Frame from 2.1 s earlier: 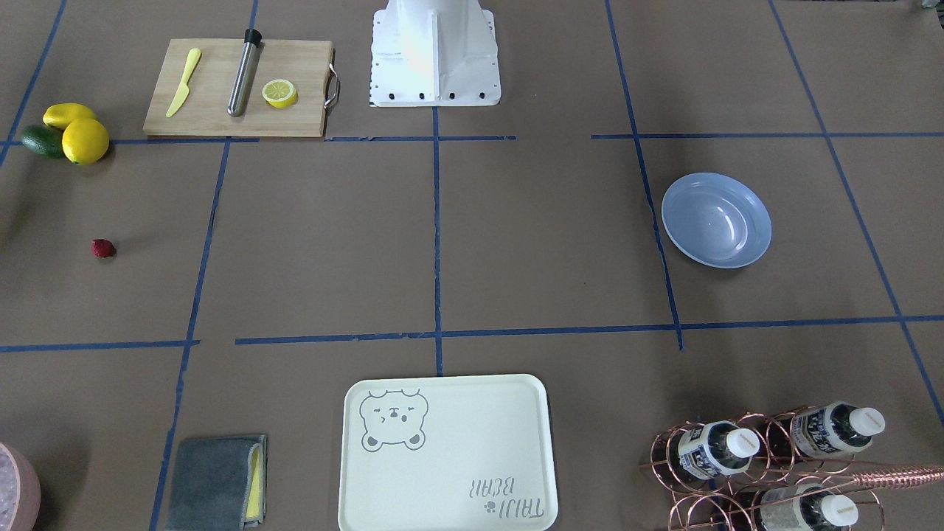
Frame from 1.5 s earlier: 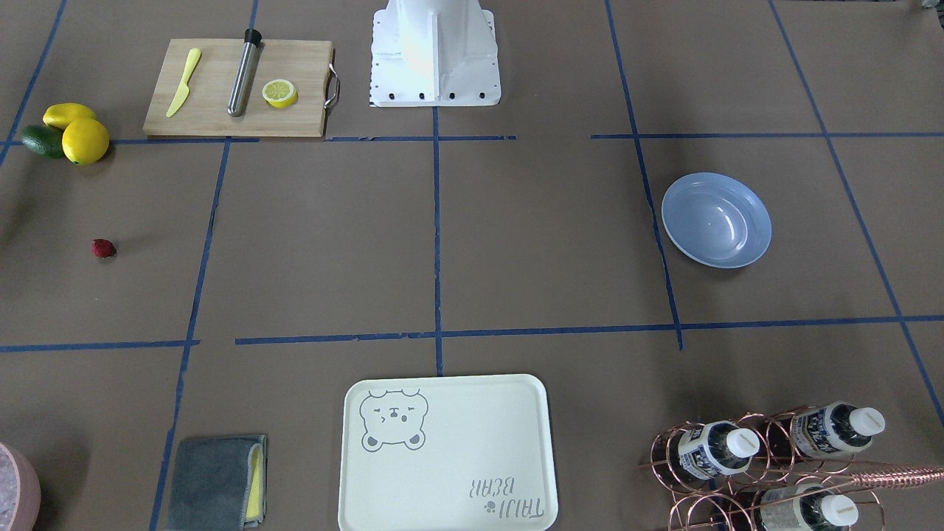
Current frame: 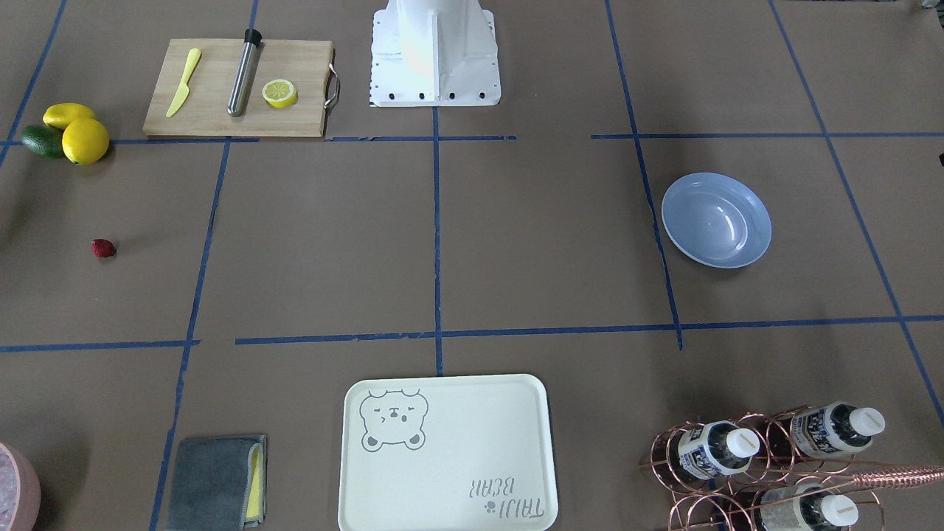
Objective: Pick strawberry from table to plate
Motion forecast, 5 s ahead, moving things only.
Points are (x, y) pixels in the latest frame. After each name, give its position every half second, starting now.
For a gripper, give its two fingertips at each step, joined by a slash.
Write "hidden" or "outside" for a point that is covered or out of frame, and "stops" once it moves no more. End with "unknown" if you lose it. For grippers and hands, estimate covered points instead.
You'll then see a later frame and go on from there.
blue plate: (715, 220) (715, 220) (715, 220) (713, 218) (710, 215) (706, 212) (632, 212) (527, 214) (485, 220) (449, 226) (434, 229)
robot's left gripper: outside/(943, 164) (905, 197)/(862, 175) (816, 215)/(775, 201) (784, 220)/(747, 209) (773, 221)/(746, 213) (760, 220)/(749, 217) (720, 223)/(717, 223) (584, 214)/(582, 214) (486, 207)/(484, 207) (484, 213)/(482, 213) (485, 214)/(483, 215)

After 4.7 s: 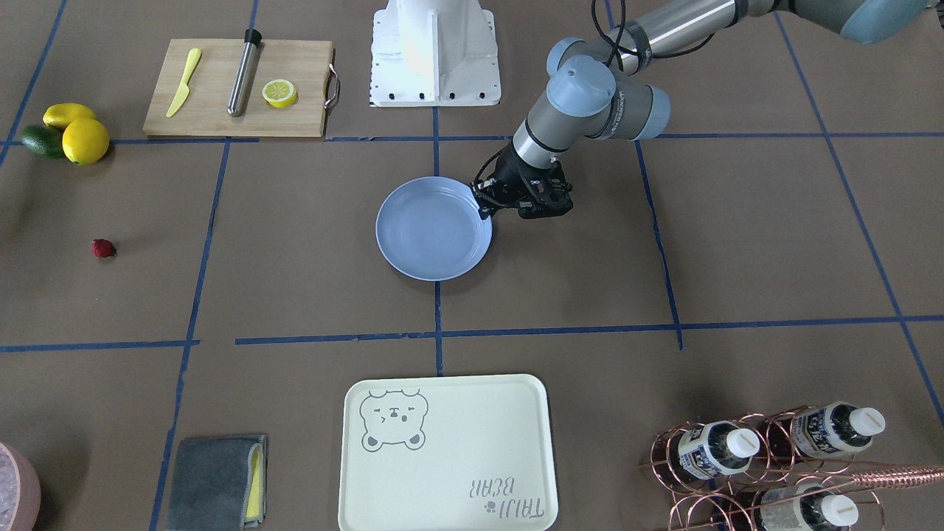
red strawberry: (103, 248) (103, 248) (103, 248) (103, 248) (103, 248) (103, 248) (104, 247) (106, 246) (226, 218) (340, 195) (374, 208)
robot's left gripper: (485, 215)/(483, 215) (488, 214)/(479, 215) (487, 204)/(465, 204) (485, 195)/(459, 194) (484, 194)/(458, 193) (485, 194)/(458, 194) (485, 194)/(457, 193) (485, 193)/(457, 192) (484, 189)/(456, 188) (502, 193)/(473, 191) (551, 192)/(523, 188)
robot's right gripper: outside outside outside (37, 186)/outside (112, 229)/(59, 232) (127, 240)/(77, 242) (125, 245)/(82, 246) (119, 246)/(100, 247) (192, 223)/(173, 225) (364, 194)/(346, 193) (435, 210)/(418, 208)

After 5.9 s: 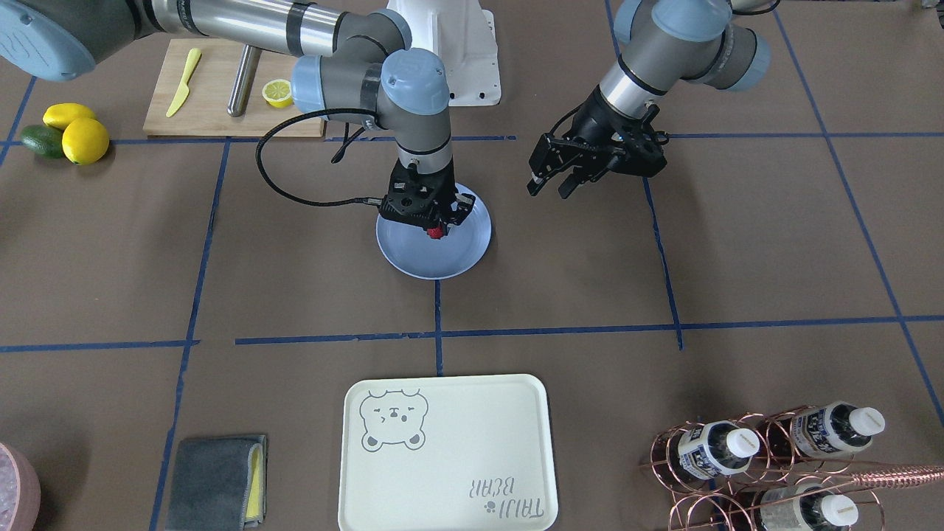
robot's left gripper: (560, 195)/(530, 192) (559, 195)/(530, 192) (559, 195)/(529, 192) (568, 197)/(538, 194) (633, 208)/(602, 204) (709, 206)/(675, 197) (833, 203)/(795, 189) outside/(897, 167) outside/(904, 158) outside/(917, 160) outside
robot's right gripper: (444, 232)/(427, 228) (441, 235)/(425, 231) (442, 237)/(421, 232) (437, 226)/(390, 216) (299, 206)/(248, 202) (93, 216)/(32, 220) outside outside outside stops

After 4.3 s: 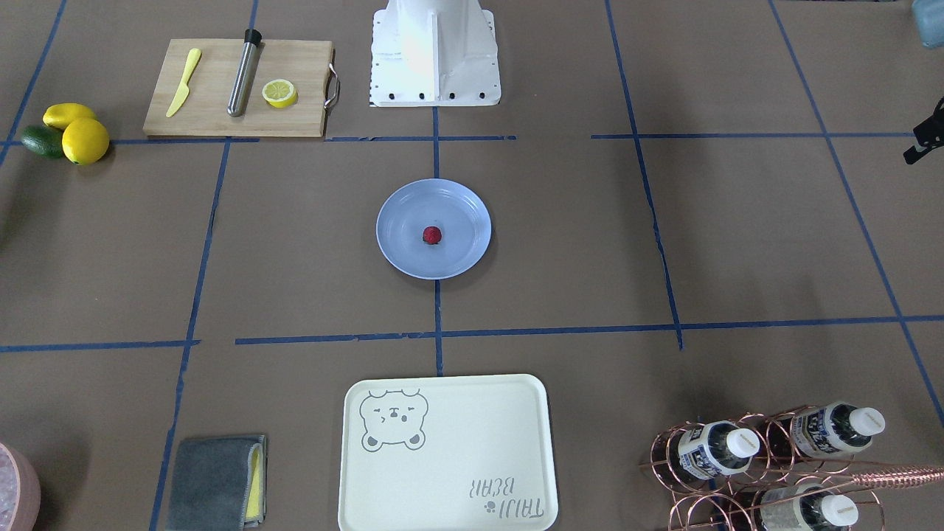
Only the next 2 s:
robot's left gripper: outside/(909, 160) outside/(934, 151) outside stops

